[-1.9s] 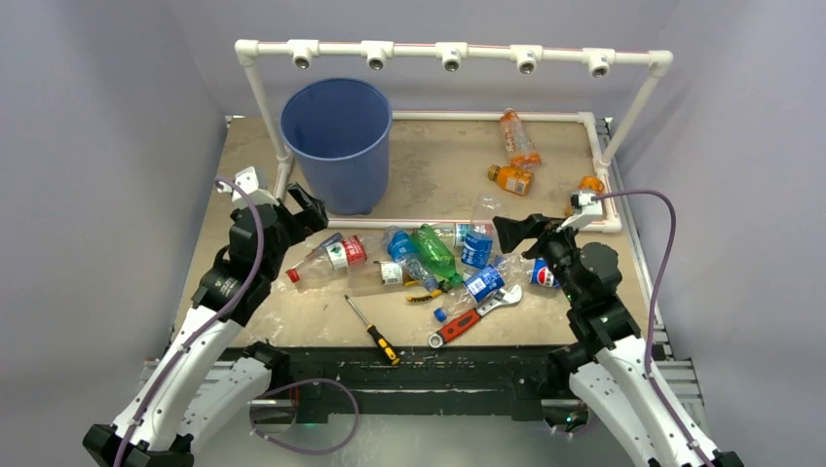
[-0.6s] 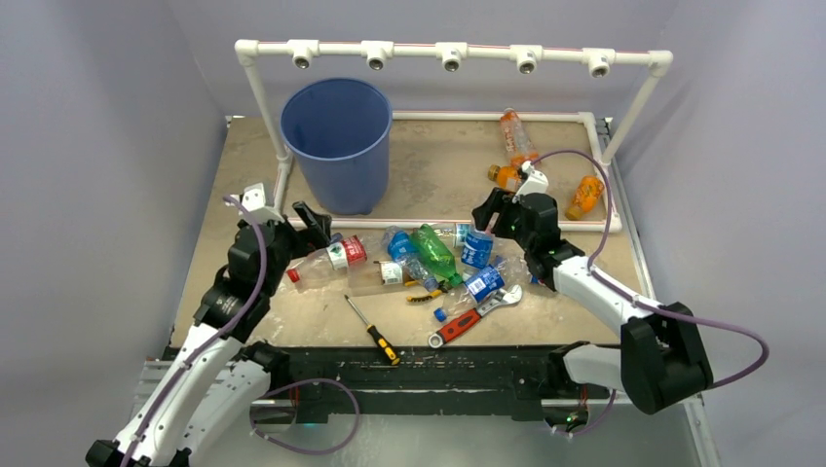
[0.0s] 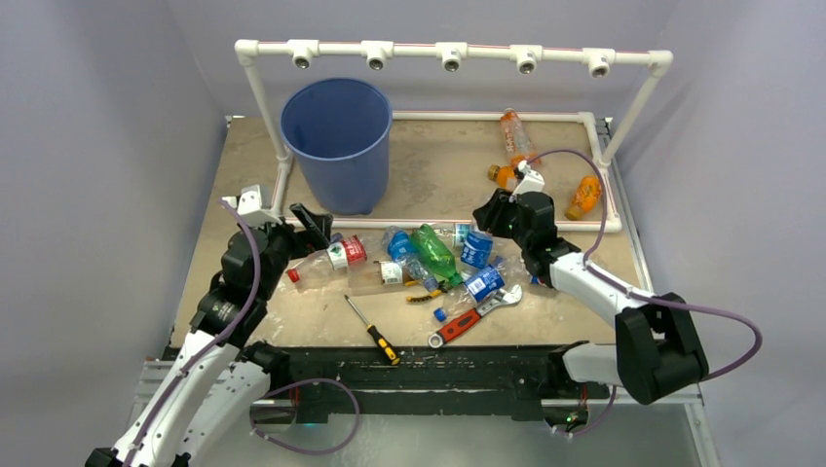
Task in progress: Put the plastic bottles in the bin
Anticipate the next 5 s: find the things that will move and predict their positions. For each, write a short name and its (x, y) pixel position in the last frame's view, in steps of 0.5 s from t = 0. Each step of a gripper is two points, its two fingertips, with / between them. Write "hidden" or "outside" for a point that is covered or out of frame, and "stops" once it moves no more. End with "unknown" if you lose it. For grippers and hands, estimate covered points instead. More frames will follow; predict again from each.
large clear bottle with blue label and white cap: (481, 235) (487, 230) (485, 240) (486, 243) (489, 242) (491, 243) (480, 237) (450, 224) (447, 269) stops
robot's left gripper: (294, 223)/(329, 215) (299, 221)/(334, 214) (349, 211)/(373, 219) (409, 248)/(419, 266) (437, 265)/(445, 282) (450, 268)/(453, 275) (436, 260)/(440, 269) (406, 244)/(414, 255) (397, 275)/(399, 291) (408, 265)/(409, 280) (414, 257)/(416, 273)
robot's right gripper: (477, 211)/(491, 213) (487, 195)/(502, 196) (488, 221)/(494, 214) (506, 222)/(504, 214) (514, 225)/(510, 215) (514, 224)/(510, 215) (496, 222)/(500, 204) (504, 198)/(536, 172) (465, 257)/(477, 218) (458, 286)/(461, 247) (433, 291)/(441, 257)

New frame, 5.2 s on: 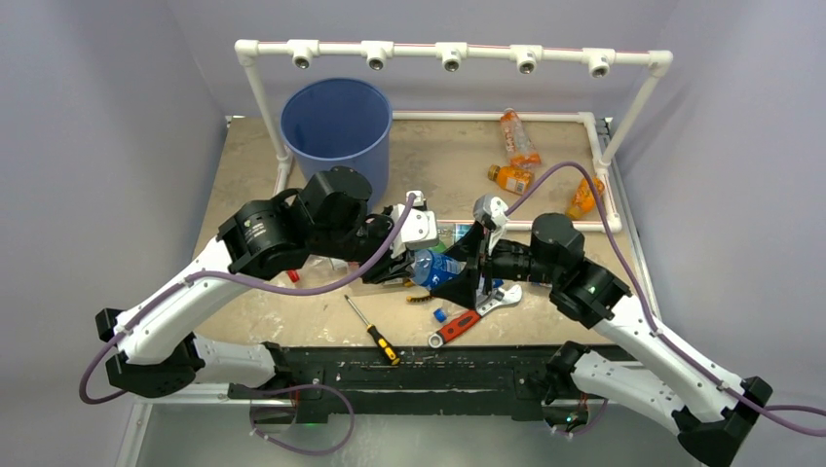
large clear bottle with blue label and white cap: (450, 271) (448, 271) (445, 268) (442, 264) (443, 262) (440, 262) (438, 264) (391, 199) (335, 120) (329, 113) (335, 147)
robot's left gripper: (414, 257)/(415, 273) (419, 256)/(420, 272) (422, 249)/(425, 267) (406, 206)/(425, 256) (442, 217)/(454, 245) (452, 215)/(460, 234) (457, 223)/(463, 237) (405, 148)/(419, 160) (295, 56)/(312, 56) (293, 65)/(308, 63) (286, 81)/(329, 70)
robot's right gripper: (431, 288)/(440, 256) (426, 288)/(435, 258) (426, 281)/(433, 258) (432, 274)/(438, 253) (433, 269)/(438, 247) (430, 268)/(435, 248) (429, 270)/(434, 249) (463, 270)/(476, 230) (463, 257)/(483, 232) (468, 252)/(489, 238) (468, 250)/(491, 240)

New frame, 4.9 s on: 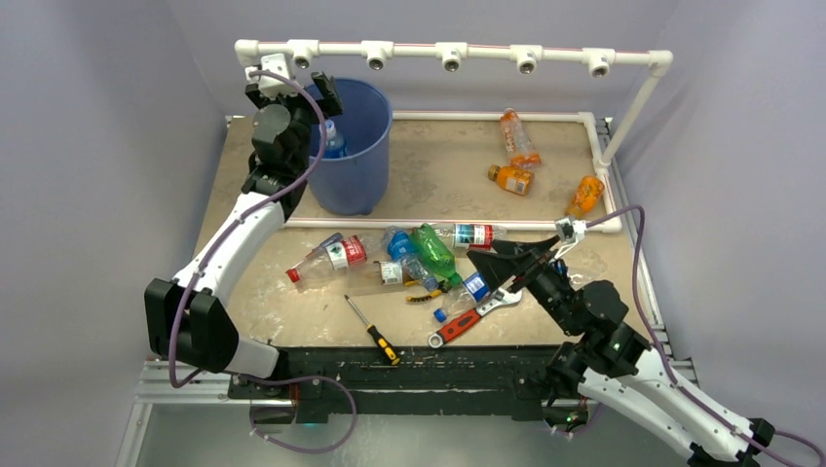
large clear bottle with blue label and white cap: (332, 143) (348, 162) hidden hidden hidden hidden hidden hidden hidden hidden hidden
green plastic bottle: (435, 255) (435, 255) (435, 255) (435, 255) (435, 255) (436, 254) (434, 232) (421, 247) (411, 259) (412, 260) (413, 253)
robot's left gripper: (287, 85)/(330, 77) (287, 109)/(327, 105) (343, 215)/(378, 219) (348, 221)/(384, 228) (349, 223)/(385, 230) (349, 224)/(385, 230) (355, 223)/(388, 231) (382, 222)/(400, 242) (395, 233)/(407, 246) (402, 238)/(411, 251) (404, 241)/(412, 254)
robot's right gripper: (469, 250)/(490, 240) (467, 237)/(495, 226) (461, 253)/(490, 253) (437, 263)/(465, 258) (431, 264)/(457, 257) (428, 263)/(449, 256) (431, 247)/(450, 238) (419, 267)/(433, 254) (408, 281)/(420, 266) (410, 278)/(423, 263) (412, 273)/(425, 258)

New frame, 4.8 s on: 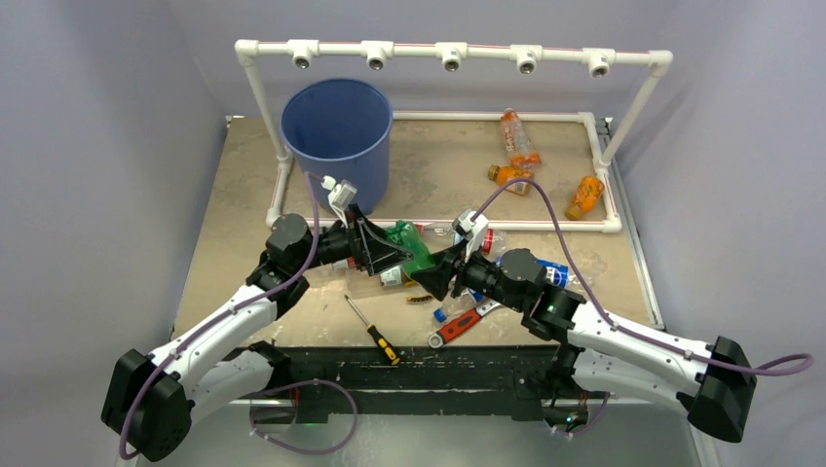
green plastic bottle: (414, 252) (412, 255) (403, 243) (380, 222) (370, 217) (369, 218) (368, 221) (407, 203) (436, 226) (425, 227) (421, 226)
robot's left gripper: (404, 241)/(412, 253) (405, 243)/(411, 251) (396, 232)/(402, 243) (356, 205)/(351, 215) (352, 203)/(343, 210) (351, 204)/(341, 212) (352, 206)/(342, 213) (317, 182)/(338, 195) (363, 187)/(393, 228) (415, 207)/(424, 259) (419, 211)/(425, 251)
robot's right gripper: (413, 271)/(427, 257) (411, 275)/(424, 260) (420, 271)/(441, 244) (450, 268)/(454, 242) (430, 252)/(427, 231) (418, 237)/(415, 223) (406, 231)/(405, 225) (437, 217)/(442, 209) (450, 232)/(462, 225) (432, 225)/(443, 217) (424, 227)/(434, 217)

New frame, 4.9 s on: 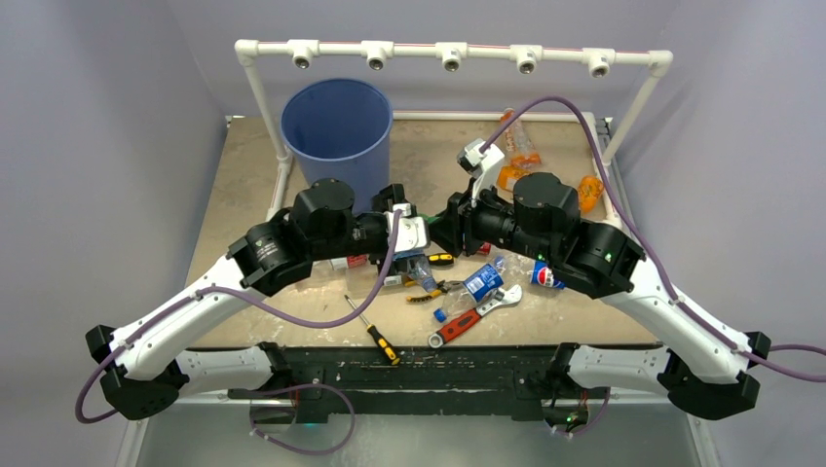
green plastic bottle: (421, 226) (419, 226) (414, 231) (364, 145) (323, 90) (314, 108) (324, 127) (323, 141) (323, 155) (323, 165) (323, 165)
robot's left gripper: (418, 210)/(425, 254) (423, 212)/(428, 245) (422, 214)/(432, 245) (382, 141)/(406, 158) (286, 75)/(314, 69) (299, 103)/(324, 97) (306, 118)/(337, 112) (282, 135)/(321, 115) (313, 203)/(347, 196) (319, 209)/(350, 206) (323, 214)/(353, 210)
robot's right gripper: (424, 226)/(434, 217) (423, 233)/(443, 212) (471, 252)/(495, 217) (493, 263)/(515, 237) (498, 270)/(515, 249) (495, 265)/(515, 248) (504, 255)/(527, 247) (503, 248)/(527, 247) (489, 227)/(523, 239) (533, 186)/(564, 209) (566, 196)/(591, 221)

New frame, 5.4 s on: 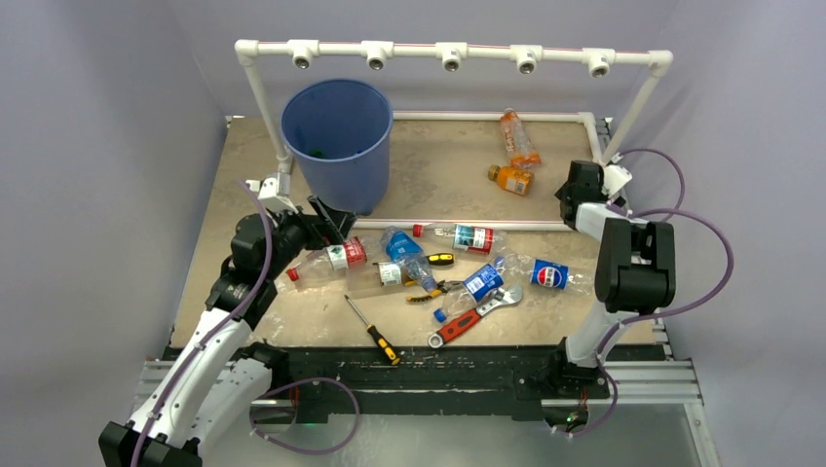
plastic bottle with orange wrap: hidden hidden (546, 163) (514, 197) (458, 256) (426, 275) (409, 274) (405, 272) (403, 271) (403, 272) (398, 251)
robot's left gripper: (325, 216)/(355, 213) (328, 217)/(357, 214) (326, 216)/(356, 213) (304, 207)/(337, 203) (367, 207)/(384, 228) (390, 233)/(396, 266) (395, 240)/(400, 273) (398, 250)/(401, 271) (400, 249)/(402, 280) (402, 256)/(402, 278) (387, 231)/(387, 254)
robot's right gripper: (574, 194)/(598, 215) (574, 195)/(593, 210) (577, 186)/(592, 199) (491, 193)/(508, 192) (447, 278)/(452, 265) (420, 305)/(421, 290) (409, 289)/(412, 273) (406, 288)/(409, 273) (407, 291)/(409, 275) (405, 295)/(407, 273) (452, 289)/(455, 247)

